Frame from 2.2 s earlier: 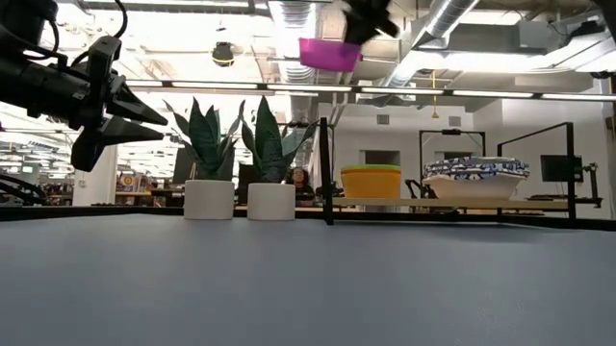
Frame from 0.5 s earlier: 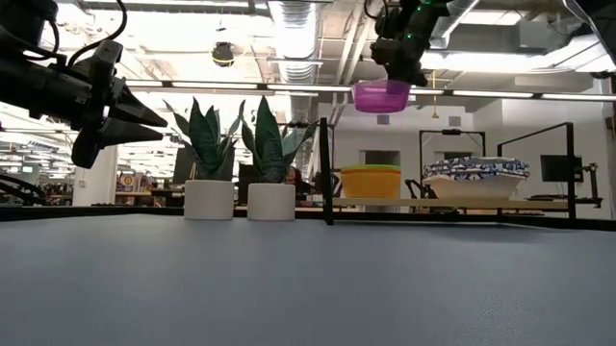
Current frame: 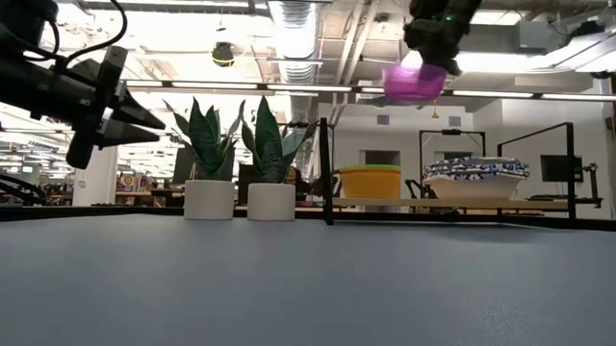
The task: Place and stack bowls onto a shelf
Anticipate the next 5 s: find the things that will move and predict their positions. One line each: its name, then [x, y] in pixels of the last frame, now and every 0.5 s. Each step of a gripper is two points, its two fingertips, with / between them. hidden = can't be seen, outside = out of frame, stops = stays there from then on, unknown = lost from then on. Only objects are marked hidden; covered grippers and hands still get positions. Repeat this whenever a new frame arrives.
purple plastic bowl: [414, 83] [380, 122] [378, 150] [372, 161] [370, 173] stops
robot's left gripper: [160, 138]/[165, 129] [157, 138]/[163, 129] [157, 138]/[162, 129] [154, 139]/[160, 130] [153, 139]/[159, 130] [153, 139]/[159, 130] [160, 138]/[165, 128] [171, 107]/[173, 95] [173, 30]/[170, 14] [172, 38]/[169, 22] [166, 45]/[163, 30]
robot's right gripper: [416, 89]/[416, 90] [388, 124]/[388, 124] [385, 154]/[385, 154] [378, 164]/[378, 164] [373, 162]/[378, 165] [361, 89]/[368, 97] [429, 14]/[432, 24] outside outside/[493, 6] [519, 2]/[506, 25] [512, 16]/[496, 41]

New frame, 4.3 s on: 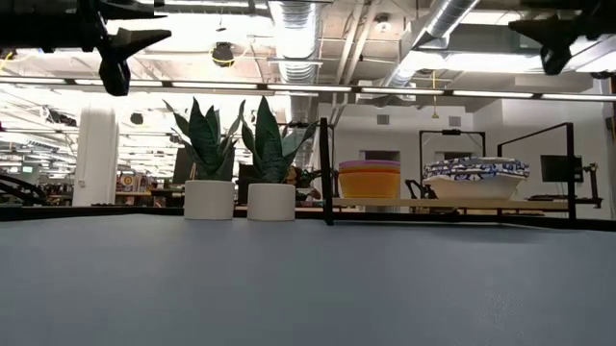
robot's left gripper: [174, 35]/[172, 20] [170, 49]/[167, 34] [163, 54]/[159, 40] [159, 64]/[155, 49] [146, 38]/[139, 24] [147, 69]/[139, 55] [152, 82]/[146, 70] stops
robot's right gripper: outside/[507, 21] [518, 7]/[503, 32] [509, 30]/[492, 53] [509, 42]/[492, 63] [509, 40]/[492, 57] [509, 39]/[491, 55] [506, 43]/[489, 59] stops

